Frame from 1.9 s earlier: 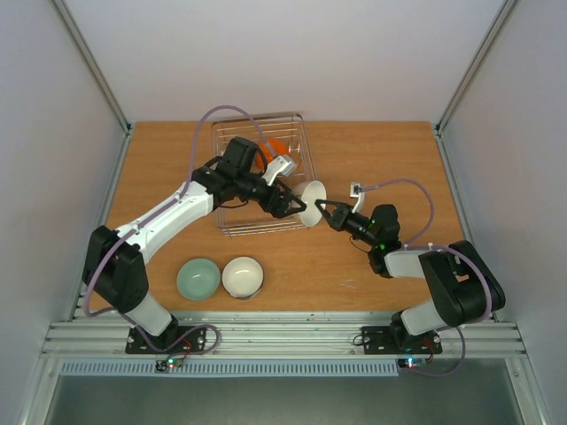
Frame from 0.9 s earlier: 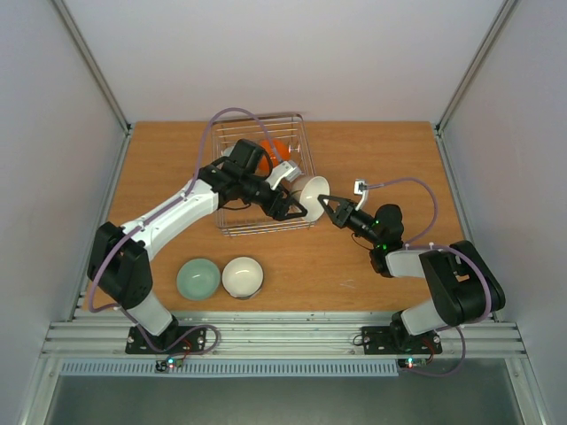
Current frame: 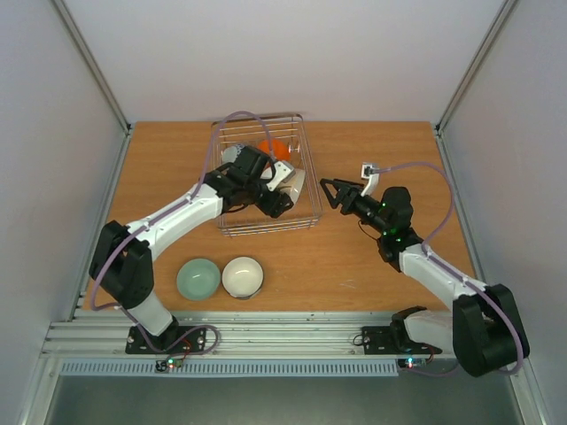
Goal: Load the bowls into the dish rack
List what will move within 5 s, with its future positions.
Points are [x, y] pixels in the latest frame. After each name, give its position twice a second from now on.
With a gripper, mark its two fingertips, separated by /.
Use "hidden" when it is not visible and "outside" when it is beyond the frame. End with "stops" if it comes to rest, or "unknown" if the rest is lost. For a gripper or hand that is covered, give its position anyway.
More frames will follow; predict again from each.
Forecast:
robot's left gripper: [275, 189]/[291, 205] [274, 182]/[288, 201] [273, 181]/[280, 203] [278, 174]/[280, 196] [278, 179]/[276, 200] [276, 181]/[273, 201] [277, 178]/[276, 198] [277, 174]/[275, 202] [273, 164]/[274, 193] [272, 161]/[279, 191] [275, 165]/[284, 195]
robot's right gripper: [318, 182]/[333, 173] [328, 190]/[346, 181] [332, 193]/[350, 184] [334, 197]/[352, 187] [335, 199]/[352, 190] stops

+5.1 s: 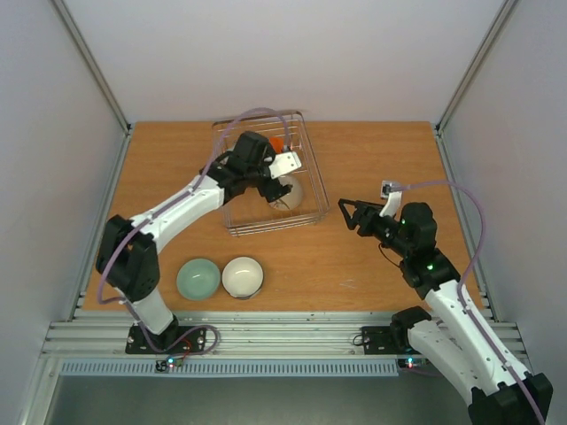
teal bowl with white inside: [242, 277] [242, 277] [242, 277] [243, 278] [251, 277] [273, 253] [296, 225] [302, 207] [295, 203] [293, 200] [292, 198]
robot's left gripper: [277, 157]/[290, 187] [263, 156]/[285, 178] [251, 158]/[274, 177] [252, 163]/[275, 182] [252, 165]/[275, 183] [255, 169]/[280, 190] [263, 180]/[283, 201] [270, 188]/[287, 209] [272, 191]/[288, 210] [274, 194]/[288, 210] [274, 195]/[287, 209]
robot's right gripper: [336, 202]/[354, 194] [288, 245]/[303, 232] [264, 275]/[275, 263] [253, 274]/[263, 264] [257, 273]/[258, 272] [283, 242]/[284, 241] [308, 216]/[309, 215] [311, 199]/[312, 198] [303, 196]/[304, 195] [299, 193]/[300, 192] [297, 192]/[298, 191]

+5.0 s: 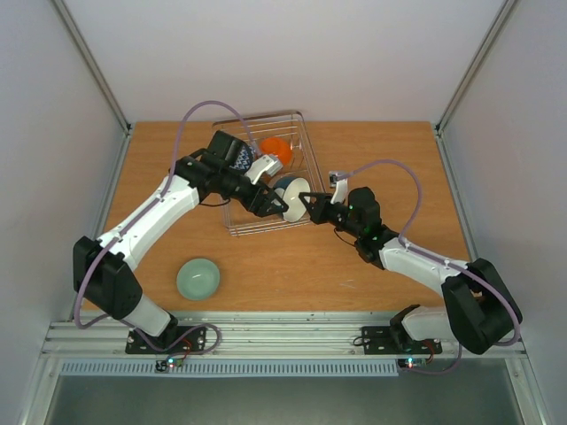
teal bowl with white inside: [291, 198] [290, 201] [282, 198] [267, 190] [258, 191] [253, 194] [252, 195] [252, 195] [253, 197] stops
robot's left gripper: [274, 195]/[287, 209] [273, 199]/[285, 211] [268, 196]/[282, 210] [249, 181]/[267, 196] [249, 181]/[265, 199] [240, 182]/[252, 201] [237, 184]/[247, 204] [238, 183]/[248, 204] [241, 185]/[253, 207] [246, 189]/[258, 213] [249, 189]/[262, 214]
robot's right gripper: [297, 192]/[298, 191] [289, 195]/[298, 189] [291, 194]/[303, 185] [298, 201]/[310, 192] [304, 203]/[316, 193] stops

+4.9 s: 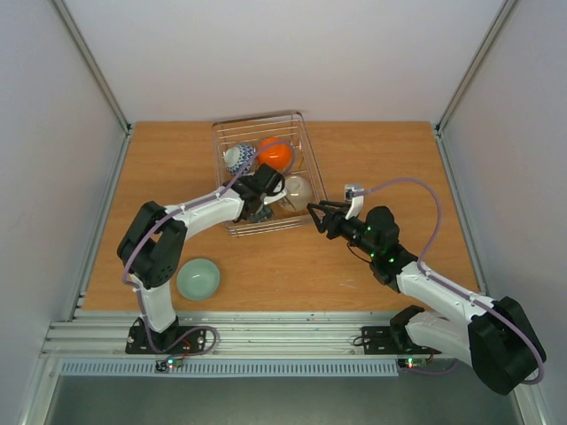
pale green bowl: [198, 279] [198, 279] [198, 279] [198, 279] [198, 279] [198, 279] [199, 281] [203, 290] [235, 257] [261, 227] [271, 221]
blue and white patterned bowl: [240, 158] [240, 167] stops
robot's left gripper: [247, 189]/[260, 213] [257, 197]/[270, 222] [256, 199]/[271, 223] [248, 187]/[268, 210] [224, 171]/[248, 192] [223, 176]/[247, 196] [224, 179]/[248, 199] [223, 181]/[247, 202] [228, 185]/[250, 206] [240, 196]/[256, 217] [246, 203]/[259, 222]
robot's right gripper: [306, 205]/[318, 196] [309, 205]/[322, 195] [291, 217]/[305, 205] [276, 247]/[285, 236] [233, 285]/[241, 268] [205, 284]/[213, 269] [207, 283]/[211, 275] [212, 276]/[213, 275] [249, 244]/[250, 243] [277, 215]/[277, 214] [291, 211]/[292, 210]

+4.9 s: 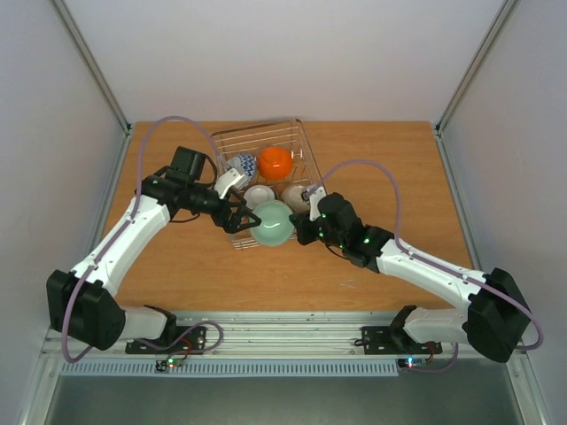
pale green bowl: [272, 223] [269, 215] [261, 220] [264, 228] [264, 231] [262, 227] [259, 221] [259, 220] [263, 226] [271, 224] [274, 216]
robot's left gripper: [246, 202]/[259, 222] [247, 204]/[260, 223] [248, 208]/[256, 220] [251, 212]/[258, 223] [252, 216]/[252, 216] [250, 211]/[250, 211] [246, 205]/[246, 205] [244, 202]/[244, 202] [242, 197]/[254, 210] [249, 203]/[261, 221] [251, 209]/[262, 226]
robot's right gripper: [286, 213]/[287, 212] [285, 206]/[285, 206] [279, 211]/[279, 210] [278, 211]/[281, 206] [276, 209]/[285, 195] [277, 209]/[286, 196] [274, 216]/[284, 202] [268, 221]/[275, 212] [274, 217]/[275, 216] [290, 212]/[290, 212] [286, 209]/[287, 208]

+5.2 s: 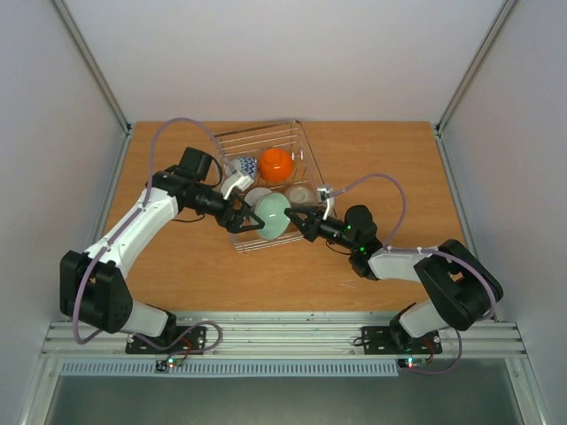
beige bowl: [299, 204] [299, 204] [299, 204] [299, 204] [299, 204] [299, 204] [299, 204] [300, 205] [302, 210] [306, 214] [307, 215]
teal bowl with white inside: [262, 205] [262, 205] [262, 205] [262, 205] [262, 205] [262, 205] [263, 202] [267, 200] [271, 198] [275, 196] [278, 196]
pale green bowl: [271, 216] [273, 212] [272, 213] [262, 209] [249, 201] [249, 206] [242, 208] [241, 211] [245, 216] stops
robot's left gripper: [252, 211]/[263, 226] [256, 214]/[263, 225] [255, 215]/[262, 225] [246, 211]/[257, 223] [233, 202]/[248, 216] [235, 202]/[248, 222] [228, 201]/[238, 224] [227, 199]/[234, 223] [234, 202]/[236, 227] [242, 207]/[242, 231] [243, 205]/[242, 229]
robot's right gripper: [284, 208]/[285, 208] [285, 206]/[286, 206] [283, 210]/[287, 203] [286, 207]/[295, 194] [300, 203]/[312, 192] [301, 206]/[314, 195] stops

